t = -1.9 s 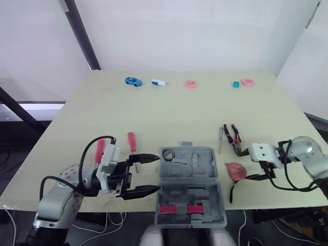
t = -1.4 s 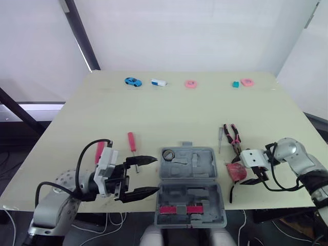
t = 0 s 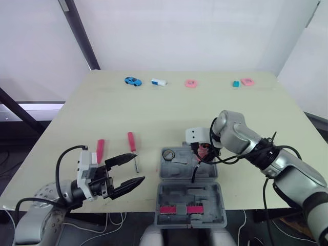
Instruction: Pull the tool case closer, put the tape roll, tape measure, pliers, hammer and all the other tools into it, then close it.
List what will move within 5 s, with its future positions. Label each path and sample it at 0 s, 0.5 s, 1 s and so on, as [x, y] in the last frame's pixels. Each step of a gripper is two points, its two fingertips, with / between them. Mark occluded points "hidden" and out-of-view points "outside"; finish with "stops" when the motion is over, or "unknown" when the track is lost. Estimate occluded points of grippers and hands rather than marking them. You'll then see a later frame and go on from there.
left gripper: [137, 155]/[146, 177] [138, 153]/[147, 175] [139, 153]/[148, 174] [142, 152]/[151, 174] [143, 152]/[151, 174] [140, 153]/[149, 173] [123, 162]/[135, 175] [100, 177]/[117, 184] [106, 176]/[121, 187] [138, 155]/[149, 176] [149, 150]/[157, 173]
right gripper: [198, 146]/[202, 160] [197, 148]/[202, 162] [199, 147]/[204, 161] [200, 146]/[201, 156] [202, 146]/[201, 154] [201, 147]/[200, 155] [218, 147]/[212, 158] [252, 155]/[240, 168] [266, 160]/[252, 169] [245, 147]/[232, 149] [239, 144]/[228, 146]

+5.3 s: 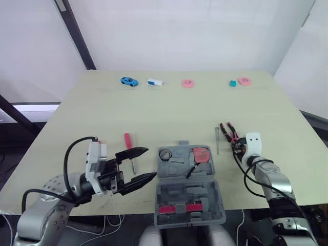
pink and black pliers: [232, 138] [232, 138] [218, 141] [194, 162] [182, 167] [179, 170] [179, 171] stops
left gripper: [149, 149]/[157, 173] [150, 145]/[159, 168] [129, 148]/[139, 169] [107, 165]/[111, 189] [110, 167]/[115, 191] [112, 168]/[117, 191] [114, 168]/[120, 191] [116, 168]/[122, 190] [118, 168]/[125, 190] [113, 172]/[125, 187] [106, 178]/[122, 187]
right gripper: [238, 143]/[233, 146] [237, 143]/[233, 146] [228, 142]/[227, 147] [206, 159]/[205, 164] [191, 163]/[191, 167] [188, 166]/[188, 172] [182, 158]/[183, 172] [178, 162]/[178, 167] [177, 165]/[177, 167] [193, 161]/[192, 164] [228, 164]/[221, 172]

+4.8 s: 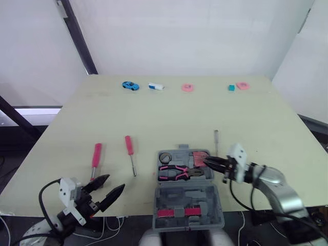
pink tape measure: [201, 158] [202, 158] [203, 158] [202, 157] [201, 157] [201, 157] [202, 157] [201, 154] [200, 151] [200, 148] [200, 146]
pink and black pliers: [180, 173] [181, 172] [182, 172] [181, 172] [180, 172] [180, 172] [181, 172] [181, 169] [180, 164] [180, 160] [181, 158]
grey tool case: [187, 188] [188, 187] [188, 187] [187, 187] [187, 187] [187, 187] [188, 187] [187, 183] [186, 178] [186, 174] [186, 171]
left gripper: [110, 174]/[125, 184] [100, 183]/[118, 191] [129, 155]/[141, 171] [138, 143]/[147, 163] [137, 162]/[143, 173] [145, 180]/[146, 183] [158, 182]/[159, 184] [161, 178]/[161, 180] [160, 174]/[161, 175] [160, 170]/[161, 171] [161, 167]/[162, 168]
right gripper: [204, 158]/[203, 161] [262, 173]/[249, 188] [236, 140]/[221, 147] [222, 134]/[211, 138] [227, 142]/[220, 147] [226, 170]/[224, 173] [215, 180]/[215, 181] [211, 177]/[211, 178] [210, 172]/[210, 173] [209, 168]/[209, 169] [209, 165]/[209, 167]

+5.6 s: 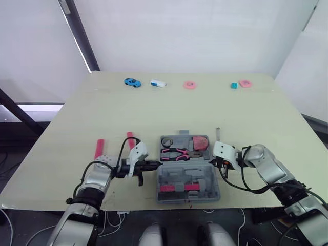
left gripper: [162, 163]/[162, 165] [162, 159]/[162, 161] [163, 157]/[163, 159] [163, 157]/[163, 158] [164, 157]/[164, 158] [157, 157]/[157, 158] [137, 146]/[137, 147] [110, 159]/[118, 161] [90, 179]/[107, 184] [118, 155]/[130, 172] [132, 143]/[141, 166]
right gripper: [209, 161]/[209, 163] [208, 159]/[208, 160] [208, 157]/[208, 159] [208, 157]/[208, 158] [208, 157]/[208, 158] [218, 157]/[217, 159] [225, 147]/[224, 149] [243, 150]/[237, 156] [276, 163]/[260, 174] [249, 142]/[233, 145] [227, 135]/[214, 139]

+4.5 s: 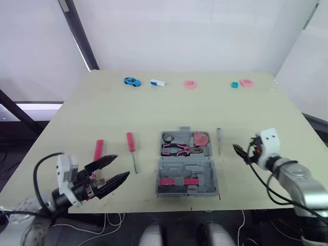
clear tester screwdriver: [219, 141] [219, 141] [219, 141] [218, 140] [224, 136] [200, 150] [180, 164] [175, 164] stops
left gripper: [118, 155]/[130, 172] [132, 143]/[141, 166] [132, 143]/[141, 165] [133, 142]/[142, 162] [138, 137]/[148, 157] [119, 156]/[123, 178] [115, 162]/[118, 186] [123, 156]/[127, 179] [123, 157]/[127, 180] [120, 160]/[125, 182] [120, 159]/[126, 180]
right gripper: [249, 142]/[233, 145] [227, 135]/[214, 139] [222, 137]/[211, 140] [219, 140]/[216, 142] [226, 137]/[223, 139] [202, 149]/[201, 152] [181, 162]/[181, 165] [176, 162]/[176, 165] [175, 161]/[175, 166] stops

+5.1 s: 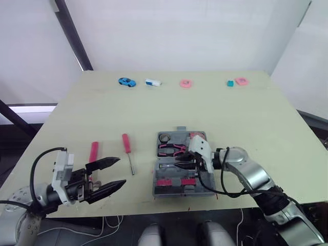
pink tape measure: [197, 139] [197, 139] [199, 139] [200, 140] [201, 140] [201, 140] [201, 140] stops
pink-handled hammer: [92, 166] [92, 166] [93, 165] [95, 164] [96, 163] [96, 163] [97, 163] [97, 163] [101, 163] [113, 164] [117, 165]
left gripper: [120, 159]/[127, 180] [122, 159]/[128, 181] [119, 159]/[129, 176] [115, 159]/[130, 169] [107, 178]/[125, 183] [102, 168]/[122, 172] [101, 165]/[116, 171] [102, 167]/[107, 177] [103, 169]/[105, 181] [116, 170]/[118, 182] [124, 171]/[125, 184]
right gripper: [175, 158]/[173, 165] [176, 162]/[176, 165] [196, 158]/[192, 164] [219, 152]/[212, 164] [257, 167]/[246, 183] [246, 160]/[238, 180] [231, 155]/[225, 177] [214, 149]/[210, 175] [203, 147]/[201, 175] stops

